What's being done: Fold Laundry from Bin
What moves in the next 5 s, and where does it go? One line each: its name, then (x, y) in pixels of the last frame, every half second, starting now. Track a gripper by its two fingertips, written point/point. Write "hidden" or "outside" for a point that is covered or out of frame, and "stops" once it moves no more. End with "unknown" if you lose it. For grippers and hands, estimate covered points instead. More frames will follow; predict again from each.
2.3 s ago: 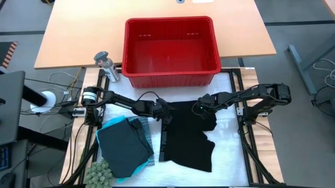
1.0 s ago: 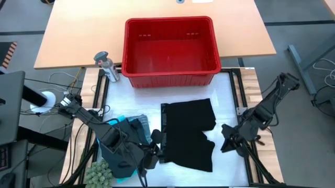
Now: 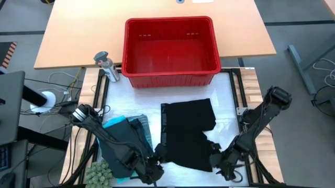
black boxer shorts: (187, 134) (187, 134) (187, 134) (187, 134) (187, 134) (188, 134) (189, 134) (190, 136) (192, 138) (193, 134) (194, 131)
left gripper: (159, 163)/(165, 154) (159, 164)/(165, 154) (160, 164)/(165, 155) (161, 163)/(165, 157) (162, 160)/(164, 158) (163, 159)/(165, 158) (163, 159)/(165, 158) (165, 160)/(167, 158) (166, 160)/(168, 158) (169, 151)/(170, 149) (172, 143)/(173, 141)
right gripper: (214, 164)/(212, 154) (209, 166)/(210, 156) (206, 167)/(209, 158) (206, 166)/(210, 157) (207, 165)/(210, 157) (208, 163)/(211, 159) (209, 162)/(211, 160) (209, 164)/(210, 162) (208, 165)/(210, 163) (207, 157)/(209, 155) (206, 149)/(208, 147)

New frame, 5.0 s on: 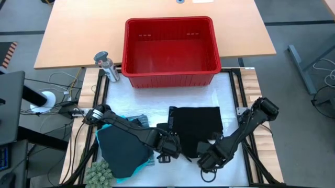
black boxer shorts: (194, 131) (194, 126) (194, 124) (194, 122) (194, 120) (193, 117) (192, 115) (192, 114) stops
left gripper: (172, 143)/(173, 141) (174, 130)/(175, 128) (174, 119)/(175, 116) (174, 113)/(175, 111) (174, 109)/(175, 107) (172, 104)/(173, 102) (172, 103)/(173, 101) (171, 102)/(172, 100) (171, 101)/(172, 99) (171, 104)/(172, 100) (171, 107)/(173, 101)
right gripper: (206, 149)/(208, 147) (207, 136)/(208, 134) (202, 127)/(203, 125) (199, 121)/(200, 119) (197, 115)/(198, 113) (195, 108)/(196, 106) (195, 107)/(196, 105) (195, 106)/(195, 104) (195, 106)/(195, 103) (195, 108)/(195, 103) (196, 111)/(196, 103)

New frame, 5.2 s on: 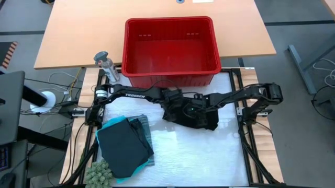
black boxer shorts: (191, 112) (191, 112) (191, 112) (191, 111) (191, 113) (190, 118) (190, 124) stops
left gripper: (171, 109)/(173, 101) (170, 111)/(172, 104) (169, 113)/(171, 106) (169, 113)/(171, 107) (169, 116)/(171, 109) (168, 121)/(170, 115) (167, 128)/(169, 121) stops
right gripper: (196, 112)/(196, 103) (200, 110)/(197, 102) (204, 108)/(198, 100) (208, 98)/(204, 93) (214, 100)/(211, 94) (212, 110)/(210, 103) (208, 122)/(206, 114) (203, 128)/(202, 120) (202, 128)/(201, 121) (206, 127)/(205, 120) (211, 127)/(209, 119)

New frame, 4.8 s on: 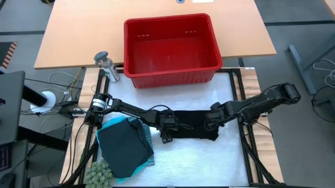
left gripper: (168, 129)/(170, 123) (168, 129)/(170, 123) (168, 129)/(170, 123) (168, 129)/(170, 123) (169, 129)/(170, 123) (171, 130)/(172, 124) (182, 133)/(184, 126) (179, 132)/(182, 126) (177, 131)/(179, 125) (175, 130)/(177, 124) (174, 127)/(176, 122)
right gripper: (210, 126)/(209, 120) (211, 127)/(210, 119) (212, 134)/(211, 123) (210, 132)/(209, 123) (209, 130)/(209, 125) (208, 128)/(208, 126) (208, 128)/(208, 126) (208, 129)/(208, 126) (208, 130)/(208, 127) (206, 129)/(206, 127) (203, 128)/(203, 126)

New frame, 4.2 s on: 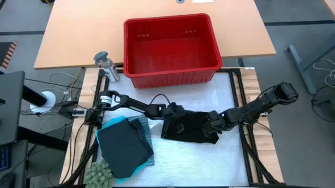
black boxer shorts: (191, 126) (188, 126) (185, 125) (180, 124) (181, 124) (180, 124) (178, 125) stops
left gripper: (175, 131)/(177, 125) (175, 128)/(177, 123) (174, 126)/(176, 121) (166, 131)/(169, 126) (169, 133)/(171, 128) (171, 133)/(173, 128) (171, 133)/(174, 128) (171, 132)/(174, 128) (170, 131)/(172, 127) stops
right gripper: (208, 130)/(208, 127) (205, 129)/(205, 126) (202, 128)/(202, 125) (196, 124)/(195, 121) (194, 125)/(193, 123) (188, 124)/(187, 122) (175, 125)/(175, 123) (171, 126)/(171, 123) (181, 132)/(181, 124) (184, 135)/(185, 125) (180, 137)/(181, 126)

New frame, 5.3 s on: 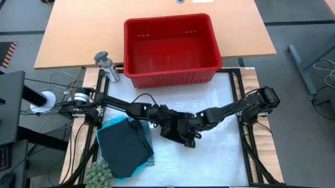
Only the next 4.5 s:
right gripper: (181, 137)/(182, 126) (180, 135)/(180, 124) (179, 132)/(178, 122) (179, 130)/(177, 120) (186, 129)/(181, 121) (184, 132)/(182, 122) (181, 134)/(181, 123) (178, 135)/(178, 124) (181, 135)/(181, 124) (183, 132)/(182, 123)

